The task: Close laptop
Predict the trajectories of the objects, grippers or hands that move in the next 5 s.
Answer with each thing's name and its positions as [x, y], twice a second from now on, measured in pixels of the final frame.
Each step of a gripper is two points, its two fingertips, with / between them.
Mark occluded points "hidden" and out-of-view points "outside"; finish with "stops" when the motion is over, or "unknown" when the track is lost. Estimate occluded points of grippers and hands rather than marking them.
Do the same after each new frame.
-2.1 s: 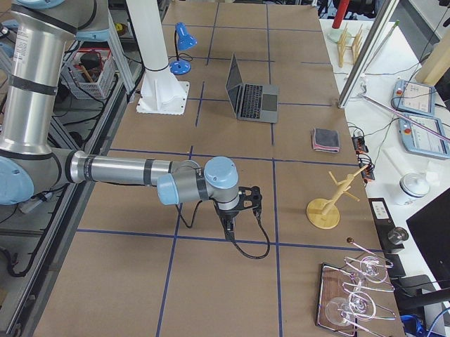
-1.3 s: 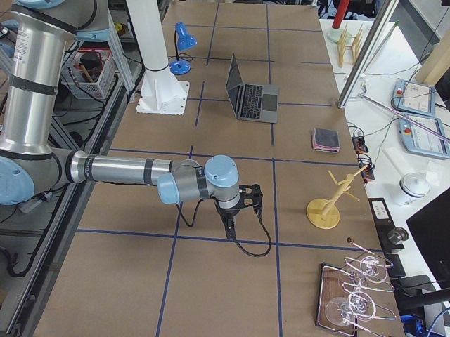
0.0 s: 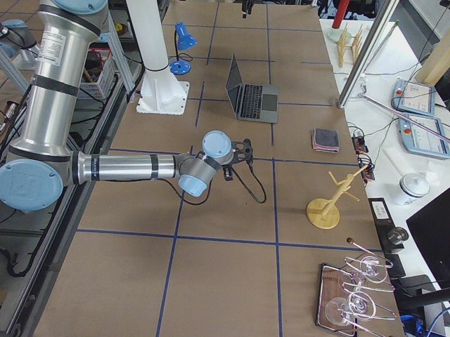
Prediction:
robot's left gripper: [249, 17]/[244, 21] [237, 33]/[233, 35] [226, 54]/[222, 54] [220, 63]/[218, 63] [220, 64]/[220, 64] [224, 65]/[224, 65] [233, 65]/[233, 65] [237, 63]/[237, 63] [242, 63]/[242, 63] [247, 64]/[247, 64] [253, 69]/[253, 69]
robot's right gripper: [228, 154]/[231, 174] [216, 120]/[218, 140] [208, 100]/[208, 118] [206, 91]/[206, 102] [214, 86]/[214, 86] [216, 87]/[216, 87] [221, 85]/[221, 85] [230, 85]/[230, 85] [239, 82]/[239, 82] [247, 87]/[247, 87] [257, 95]/[257, 95]

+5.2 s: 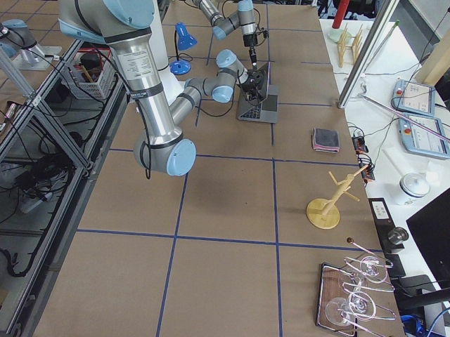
robot's left gripper: [255, 72]/[255, 72] [259, 81]/[259, 81] [260, 83]/[260, 84] [258, 70]/[260, 73] [257, 57]/[256, 62] [267, 37]/[263, 43] [269, 9]/[264, 15] outside/[253, 5] outside/[248, 2] stops
robot's right gripper: [259, 98]/[259, 98] [262, 108]/[262, 108] [260, 110]/[260, 111] [259, 104]/[255, 115] [255, 118]/[255, 132] [257, 146]/[262, 161] [251, 179]/[259, 198] [235, 200]/[239, 223] [233, 203]/[235, 227] stops

